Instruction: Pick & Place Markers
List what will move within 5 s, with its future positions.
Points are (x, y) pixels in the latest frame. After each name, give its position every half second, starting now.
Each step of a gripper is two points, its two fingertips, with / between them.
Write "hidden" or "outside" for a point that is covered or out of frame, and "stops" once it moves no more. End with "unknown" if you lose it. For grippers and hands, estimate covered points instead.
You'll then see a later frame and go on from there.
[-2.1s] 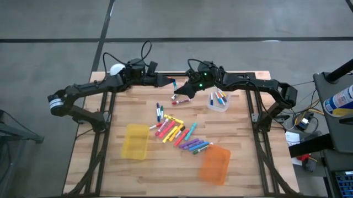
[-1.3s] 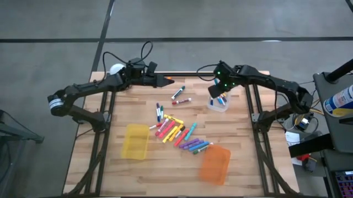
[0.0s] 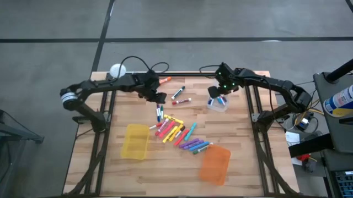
white marker with dark cap: (159, 109) (159, 109) (155, 110) (155, 108) (155, 107) (155, 107) (155, 107) (155, 106) (158, 102) (166, 89) (173, 81)
white marker with blue cap: (158, 115) (158, 115) (154, 118) (151, 119) stops
robot's left gripper: (159, 102)/(165, 103) (154, 104)/(160, 106) (155, 105)/(158, 106) (159, 100)/(159, 100) (158, 101)/(158, 102) (155, 104)/(157, 107) (156, 105)/(158, 108) (155, 105)/(157, 108) (158, 104)/(158, 105) (171, 88)/(171, 88) (177, 73)/(177, 73)
robot's right gripper: (212, 95)/(218, 94) (207, 87)/(212, 86) (207, 87)/(212, 85) (207, 88)/(212, 86) (207, 89)/(211, 87) (206, 88)/(211, 86) (206, 88)/(211, 86) (206, 88)/(210, 85) (205, 87)/(210, 85) (196, 83)/(199, 81) (186, 74)/(187, 73)

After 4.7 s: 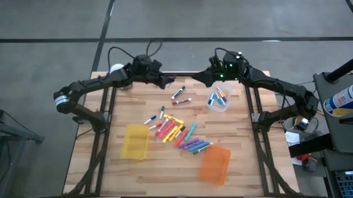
white marker with dark cap: (170, 82) (174, 80) (181, 79) (191, 79) (202, 80) (207, 84) (212, 90) (216, 96) stops
robot's left gripper: (173, 79)/(174, 80) (178, 74)/(178, 74) (178, 75)/(179, 75) (178, 74)/(179, 75) (173, 80)/(176, 81) (171, 83)/(174, 85) (171, 84)/(174, 86) (168, 88)/(171, 89) (162, 93)/(166, 96) (153, 107)/(156, 111) (149, 115)/(152, 119)
robot's right gripper: (191, 77)/(193, 75) (182, 71)/(183, 70) (177, 70)/(178, 70) (180, 70)/(180, 70) (194, 77)/(195, 77) (216, 82)/(217, 82) (217, 90)/(218, 89) (214, 94)/(219, 93) (213, 86)/(220, 85) (216, 80)/(222, 79) (215, 80)/(222, 79)

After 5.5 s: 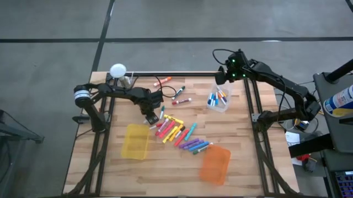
white marker with blue cap: (149, 119) (155, 109) (166, 91) (178, 77) (183, 75) (184, 75) (184, 76) (184, 76) (184, 75) (185, 76) hidden
robot's left gripper: (149, 116)/(151, 118) (154, 110)/(155, 111) (167, 89)/(167, 90) (180, 73)/(181, 73) (184, 73)/(184, 74) (184, 74)/(184, 74) (184, 74)/(184, 74) (184, 73)/(185, 74) (185, 74)/(185, 74) (185, 73)/(186, 74) (178, 67)/(179, 68)
robot's right gripper: (215, 79)/(222, 78) (215, 79)/(221, 78) (203, 87)/(206, 84) (190, 88)/(191, 84) (184, 82)/(185, 79) (183, 81)/(183, 80) (183, 82)/(183, 81) (183, 81)/(183, 79) (182, 80)/(182, 78) (182, 80)/(182, 80) (200, 81)/(200, 81)

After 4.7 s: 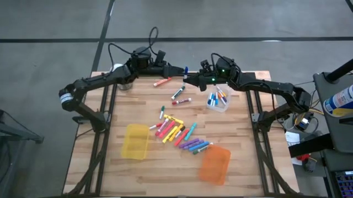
white marker with blue cap: (185, 76) hidden hidden (216, 99) stops
white marker with green cap: (162, 112) (162, 112) (162, 112) (162, 112) (162, 112) (162, 112) (162, 112) (162, 110) (173, 92) (186, 73) (190, 70)
robot's left gripper: (182, 69)/(184, 69) (176, 70)/(178, 71) (170, 82)/(173, 83) (165, 89)/(169, 90) (159, 98)/(164, 99) (159, 106)/(164, 108) (159, 109)/(164, 112) (162, 109)/(162, 109) (173, 91)/(174, 91) (186, 68)/(187, 68) (190, 66)/(190, 66)
robot's right gripper: (184, 80)/(184, 79) (212, 85)/(213, 85) (217, 94)/(217, 94) (216, 99)/(219, 99) (216, 91)/(221, 90) (220, 84)/(225, 83) (221, 84)/(225, 82) (220, 82)/(224, 80) (215, 80)/(217, 77) (204, 81)/(204, 77) (193, 78)/(191, 75)

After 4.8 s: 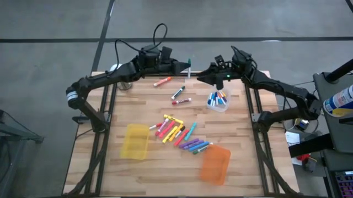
white marker with green cap: (189, 68) (191, 72) (191, 73) (192, 74) hidden hidden hidden (222, 100) stops
robot's left gripper: (189, 64)/(189, 64) (191, 68)/(191, 68) (191, 68)/(191, 68) (190, 67)/(192, 68) (186, 65)/(189, 66) (185, 71)/(188, 72) (181, 78)/(184, 79) (178, 81)/(182, 83) (170, 105)/(173, 109) (157, 115)/(160, 119) (157, 119)/(158, 124)
robot's right gripper: (196, 79)/(196, 76) (188, 77)/(187, 74) (188, 77)/(187, 75) (188, 77)/(188, 77) (205, 78)/(205, 78) (218, 86)/(219, 86) (217, 94)/(218, 94) (217, 96)/(220, 95) (217, 86)/(221, 85) (219, 83)/(222, 81) (220, 83)/(223, 81)

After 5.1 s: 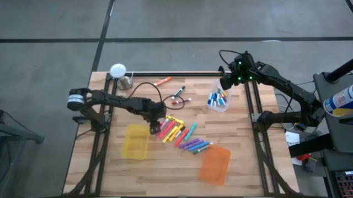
white marker with red cap: (156, 126) (156, 126) (156, 122) (169, 98) (183, 79) (189, 74) (192, 72) (192, 73) (196, 74) (202, 76) hidden
robot's left gripper: (158, 120)/(159, 125) (157, 122)/(158, 127) (159, 119)/(159, 120) (169, 96)/(169, 97) (186, 72)/(186, 72) (190, 69)/(191, 69) (193, 68)/(193, 68) (193, 68)/(193, 68) (189, 63)/(192, 64) (183, 62)/(186, 63) (181, 70)/(184, 71)
robot's right gripper: (220, 83)/(223, 81) (220, 83)/(223, 81) (220, 82)/(222, 81) (216, 83)/(218, 82) (203, 89)/(203, 86) (195, 81)/(195, 77) (189, 78)/(189, 74) (187, 78)/(187, 78) (189, 79)/(189, 79) (208, 84)/(208, 84) (224, 87)/(224, 87)

